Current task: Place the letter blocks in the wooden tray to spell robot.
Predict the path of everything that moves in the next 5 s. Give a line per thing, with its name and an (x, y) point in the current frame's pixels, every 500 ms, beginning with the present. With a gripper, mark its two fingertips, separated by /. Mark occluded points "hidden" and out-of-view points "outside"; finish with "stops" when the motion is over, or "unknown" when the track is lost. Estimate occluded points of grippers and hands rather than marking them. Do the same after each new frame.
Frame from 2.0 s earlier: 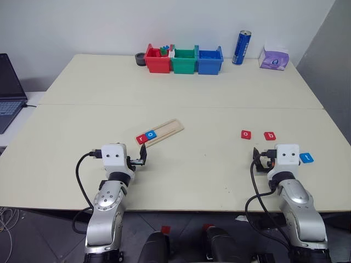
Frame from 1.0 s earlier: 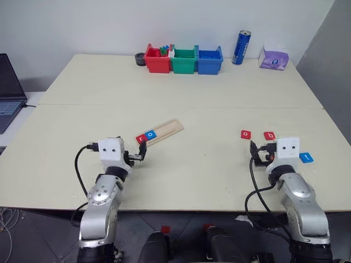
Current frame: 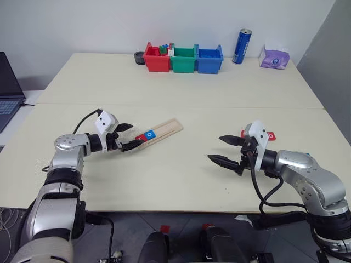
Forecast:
wooden tray: (160, 133) (160, 133) (160, 133) (159, 133) (159, 133) (188, 157) (195, 162) stops
red letter r block: (141, 139) (141, 139) (141, 139) (141, 139) (140, 138) (167, 155) (174, 158) stops
blue letter o block: (150, 135) (150, 135) (150, 135) (150, 134) (150, 134) (178, 155) (185, 158) stops
left gripper: (133, 126)/(145, 141) (139, 130)/(149, 145) (140, 131)/(150, 146) (139, 132)/(149, 146) (138, 133)/(148, 147) (168, 148)/(170, 166) (176, 150)/(175, 170) (176, 148)/(175, 169) (182, 144)/(184, 165) (193, 138)/(199, 160) (201, 133)/(211, 156)
right gripper: (207, 156)/(218, 138) (207, 158)/(218, 140) (206, 158)/(218, 141) (206, 156)/(219, 139) (206, 155)/(219, 138) (211, 174)/(220, 150) (212, 176)/(219, 151) (210, 174)/(218, 148) (221, 164)/(233, 144) (241, 149)/(260, 140) (256, 137)/(281, 136)

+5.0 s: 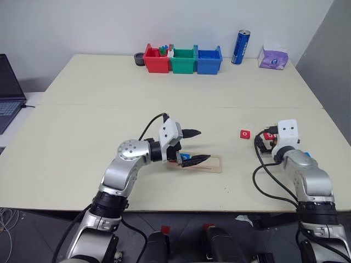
red letter b block: (270, 136) (270, 136) (270, 135) (250, 162) (239, 169) (239, 170) (237, 170) (237, 170) (235, 173) (215, 161) (199, 157)
left gripper: (201, 133)/(211, 156) (202, 134)/(212, 157) (203, 133)/(213, 157) (196, 150)/(203, 176) (196, 151)/(203, 178) (196, 155)/(202, 182) (195, 156)/(200, 185) (192, 156)/(197, 185) (191, 153)/(195, 184) (178, 145)/(184, 173) (162, 142)/(168, 168)
right gripper: (256, 137)/(281, 136) (258, 135)/(282, 135) (264, 135)/(276, 135) (244, 163)/(257, 160) (232, 166)/(247, 161) (233, 155)/(250, 138) (232, 181)/(234, 156) (233, 185)/(233, 163) (232, 179)/(232, 168) (212, 167)/(213, 154) (195, 162)/(198, 151)

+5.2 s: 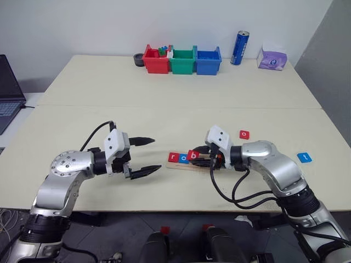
left gripper: (155, 140)/(162, 165) (151, 144)/(159, 168) (150, 144)/(159, 168) (151, 143)/(159, 167) (151, 143)/(159, 167) (150, 143)/(159, 167) (155, 139)/(163, 163) (160, 135)/(169, 160) (179, 132)/(190, 156) (180, 129)/(192, 152) (181, 126)/(194, 148)
right gripper: (189, 161)/(192, 150) (190, 163)/(193, 152) (194, 164)/(197, 153) (191, 162)/(194, 151) (191, 163)/(194, 152) (191, 164)/(194, 152) (199, 155)/(205, 141) (209, 145)/(220, 128) (243, 130)/(264, 125) (242, 133)/(260, 130) (242, 136)/(255, 135)

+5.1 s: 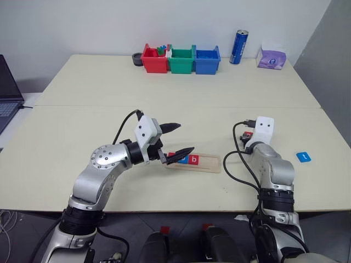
red letter o block: (248, 135) (241, 158) (238, 169) (239, 170) (241, 170) (231, 160) (217, 158) (208, 159) stops
left gripper: (181, 125)/(195, 147) (185, 142)/(195, 168) (187, 151)/(194, 180) (187, 153)/(192, 182) (188, 153)/(191, 184) (176, 148)/(180, 176) (168, 144)/(172, 171) stops
right gripper: (242, 136)/(254, 136) (234, 159)/(247, 158) (233, 173)/(243, 164) (237, 180)/(241, 159) (237, 182)/(239, 159) (229, 168)/(231, 153) (216, 164)/(218, 153) (207, 165)/(208, 153) (205, 166)/(207, 152) (205, 166)/(208, 147) (205, 160)/(208, 147)

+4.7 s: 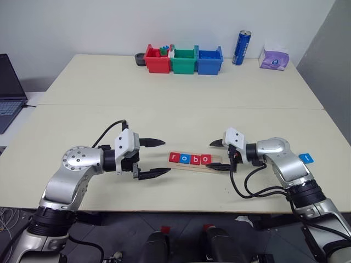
blue letter t block: (306, 158) (306, 158) (306, 158) hidden hidden (304, 158) (302, 158) (300, 158) (259, 161) (244, 163) (242, 163)
left gripper: (166, 143)/(171, 169) (166, 143)/(171, 169) (165, 143)/(171, 168) (170, 143)/(175, 169) (198, 135)/(207, 161) (221, 130)/(233, 155) (224, 133)/(234, 158) (227, 135)/(236, 162) (198, 151)/(202, 178) (192, 154)/(196, 181) (196, 152)/(200, 180)
right gripper: (205, 165)/(209, 145) (205, 159)/(207, 148) (206, 156)/(207, 152) (215, 148)/(216, 145) (251, 155)/(264, 148) (284, 151)/(308, 148) (287, 154)/(306, 152) (291, 156)/(305, 155) (251, 160)/(265, 160) (239, 156)/(259, 152) (241, 170)/(252, 155)

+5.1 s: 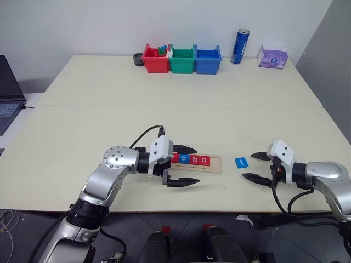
red letter r block: (173, 158) (173, 158) (173, 158) (174, 158) (176, 157) (174, 157) (176, 154) (178, 151) stops
blue letter t block: (241, 163) (241, 163) (240, 163) (231, 163) (217, 162) (217, 161) (217, 161) (217, 161) (217, 161) (217, 162) (216, 165)
left gripper: (197, 152)/(200, 180) (197, 152)/(200, 180) (197, 152)/(200, 180) (191, 151)/(193, 179) (175, 148)/(178, 174) (177, 147)/(180, 173) (179, 145)/(182, 172) stops
right gripper: (241, 174)/(250, 156) (241, 173)/(247, 154) (238, 171)/(242, 153) (230, 169)/(232, 158) (217, 168)/(218, 157) (217, 167)/(219, 156) (216, 169)/(218, 153) (219, 162)/(222, 143) (221, 153)/(224, 143) (219, 155)/(219, 153) (217, 159)/(217, 158)

